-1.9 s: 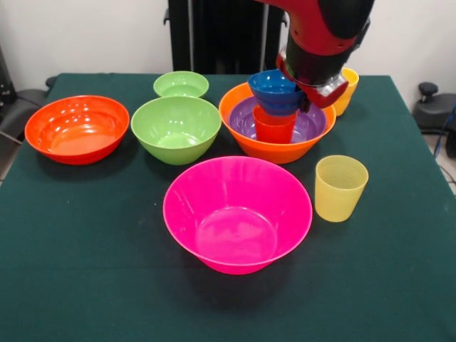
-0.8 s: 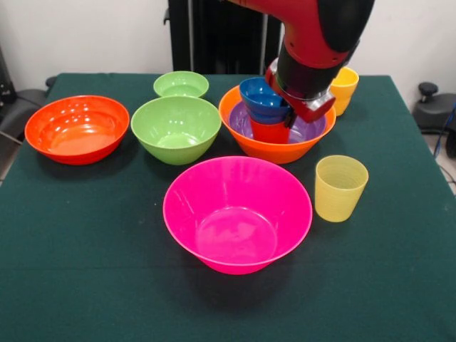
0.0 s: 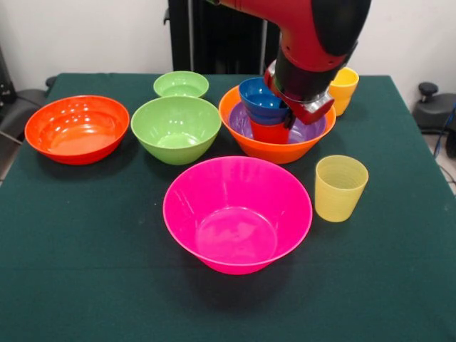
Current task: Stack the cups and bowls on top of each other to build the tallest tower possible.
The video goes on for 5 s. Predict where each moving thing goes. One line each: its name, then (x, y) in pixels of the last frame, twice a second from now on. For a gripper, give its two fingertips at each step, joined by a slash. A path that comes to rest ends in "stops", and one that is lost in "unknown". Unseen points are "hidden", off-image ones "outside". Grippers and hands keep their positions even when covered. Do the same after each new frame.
small blue bowl: (269, 101) (269, 101) (269, 101) (272, 103) (274, 103) (275, 102) (276, 104) (277, 105) (279, 107) (278, 107) (276, 105)
gripper: (284, 128)/(284, 128) (284, 128)/(284, 128) (283, 128)/(283, 128) (288, 128)/(288, 128) (289, 128)/(289, 128) (301, 143)/(284, 127) (306, 144)/(289, 128) (309, 143)/(292, 128) (310, 145)/(293, 129) (310, 144)/(292, 129) (306, 142)/(288, 126)

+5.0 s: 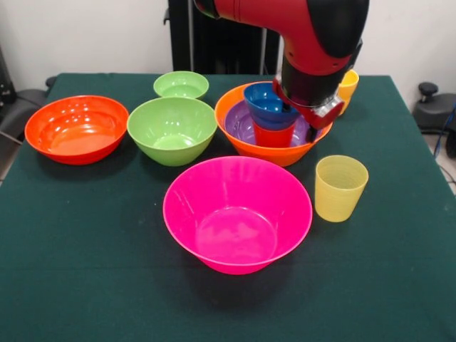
gripper: (307, 142)/(289, 127) (303, 139)/(285, 124) (301, 134)/(283, 118) (303, 117)/(285, 102) (299, 103)/(281, 88) (259, 95)/(242, 79) (203, 101)/(188, 84) (160, 118)/(144, 100) (155, 132)/(138, 113) (161, 142)/(144, 124) (167, 147)/(150, 129)

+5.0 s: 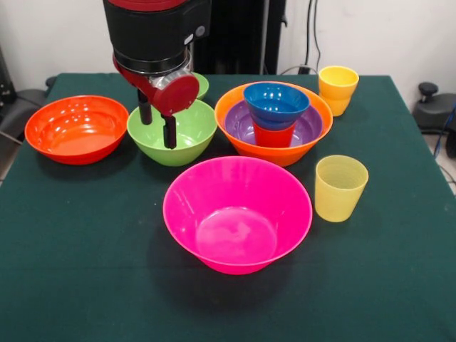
large green bowl: (172, 131) (172, 131) (172, 131) (172, 131) (172, 131) (172, 131) (172, 131) (170, 128) (167, 126) (164, 124) (160, 122)
gripper: (167, 147)/(150, 129) (163, 152)/(146, 134) (163, 161)/(146, 144) (176, 160)/(160, 144) (187, 151)/(172, 136) (195, 151)/(181, 136) (196, 157)/(182, 143) (196, 156)/(181, 141) (190, 156)/(183, 149) (182, 154)/(182, 154) (175, 145)/(175, 145)

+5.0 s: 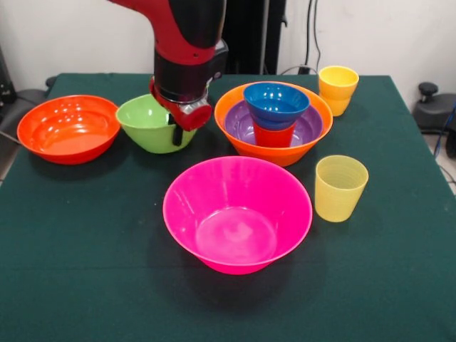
large green bowl: (160, 122) (132, 104) (117, 64) (109, 26) (123, 22) (187, 45) (251, 69) (287, 69) (296, 44) (304, 37) (311, 37)
gripper: (174, 144)/(174, 144) (156, 127)/(156, 127) (138, 88)/(138, 88) (130, 42)/(130, 42) (150, 30)/(150, 30) (227, 48)/(227, 48) (310, 84)/(310, 84) (338, 94)/(338, 94) (338, 72)/(338, 72) (345, 66)/(345, 66) (350, 63)/(350, 63)

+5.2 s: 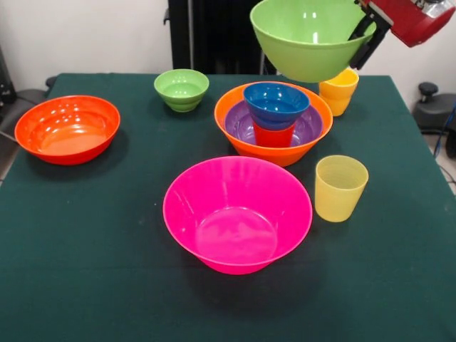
large green bowl: (313, 37) (306, 48) (292, 52) (284, 56) (285, 69) (288, 74) (279, 71) (273, 68) (271, 65) (272, 71) (275, 83)
gripper: (350, 66)/(350, 66) (343, 78)/(343, 78) (325, 81)/(325, 81) (314, 85)/(314, 85) (317, 96)/(317, 96) (319, 102)/(319, 102) (309, 100)/(309, 100) (301, 97)/(301, 97) (299, 94)/(299, 94) (300, 99)/(300, 99) (303, 109)/(303, 109)

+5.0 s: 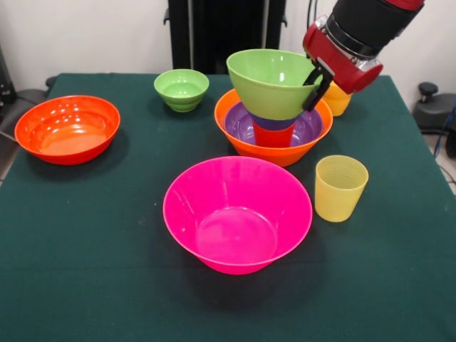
gripper: (303, 109)/(303, 109) (304, 110)/(304, 110) (304, 110)/(304, 110) (304, 110)/(304, 110) (304, 110)/(304, 110) (304, 110)/(304, 110) (305, 109)/(305, 109) (306, 103)/(306, 103) (305, 94)/(305, 94) (303, 98)/(303, 98) (299, 102)/(299, 102)

